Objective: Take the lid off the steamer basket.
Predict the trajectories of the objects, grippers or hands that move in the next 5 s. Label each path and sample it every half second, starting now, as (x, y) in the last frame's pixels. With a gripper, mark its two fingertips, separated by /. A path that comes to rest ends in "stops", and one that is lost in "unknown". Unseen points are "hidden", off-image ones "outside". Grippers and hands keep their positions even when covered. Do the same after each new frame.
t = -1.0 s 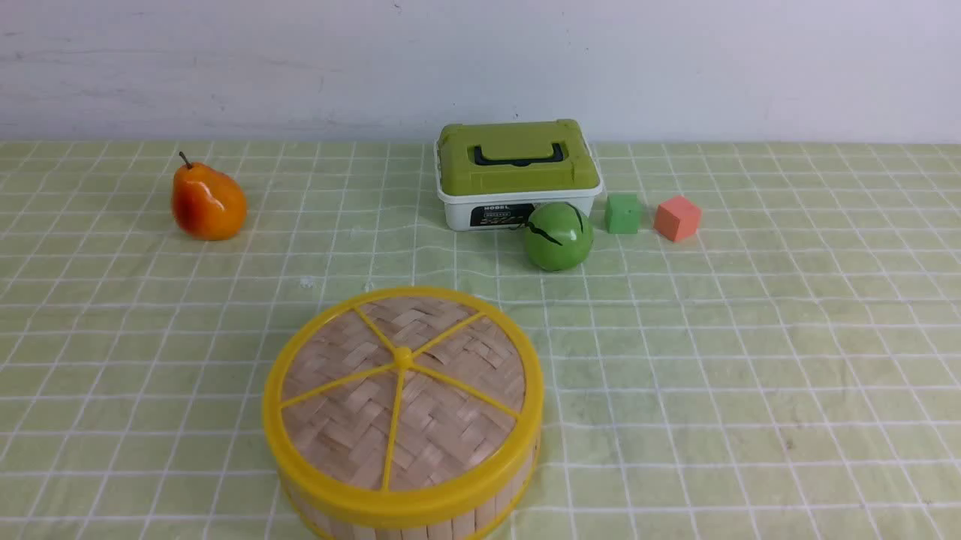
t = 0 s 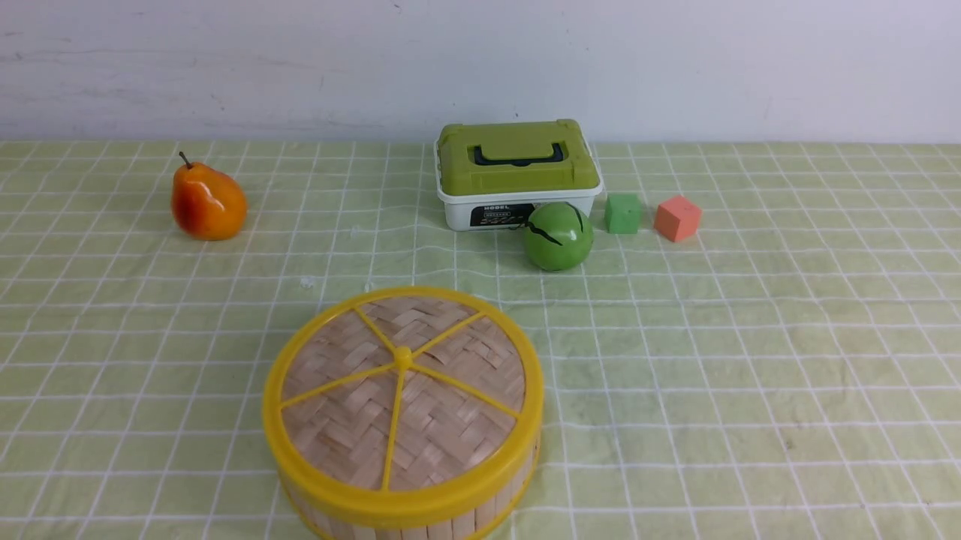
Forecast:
yellow-rimmed woven steamer lid: (402, 402) (402, 402) (402, 402) (402, 402) (402, 402) (402, 402) (402, 402) (402, 402) (402, 402) (412, 384) (462, 294)
robot's right gripper: outside outside outside outside outside outside (849, 339)/(851, 337) (528, 297)/(534, 291) (369, 342)/(410, 303) (387, 365)/(406, 347) (427, 288)/(435, 280)

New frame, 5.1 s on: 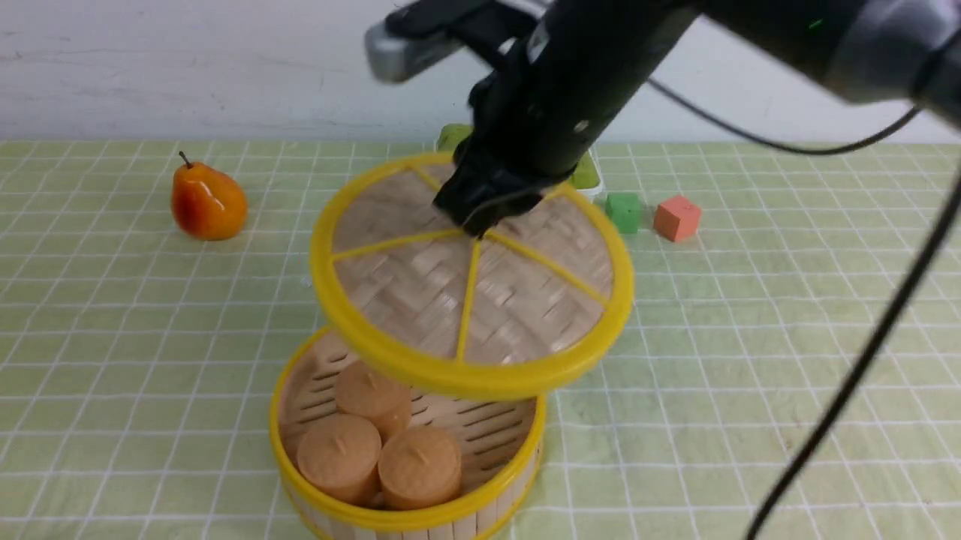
yellow-rimmed woven steamer lid: (471, 276) (728, 390) (752, 428) (745, 432) stops
robot's right gripper: (463, 227)/(472, 219) (764, 294)/(774, 289) (736, 399)/(752, 394) (764, 290)/(812, 277) outside outside outside outside stops

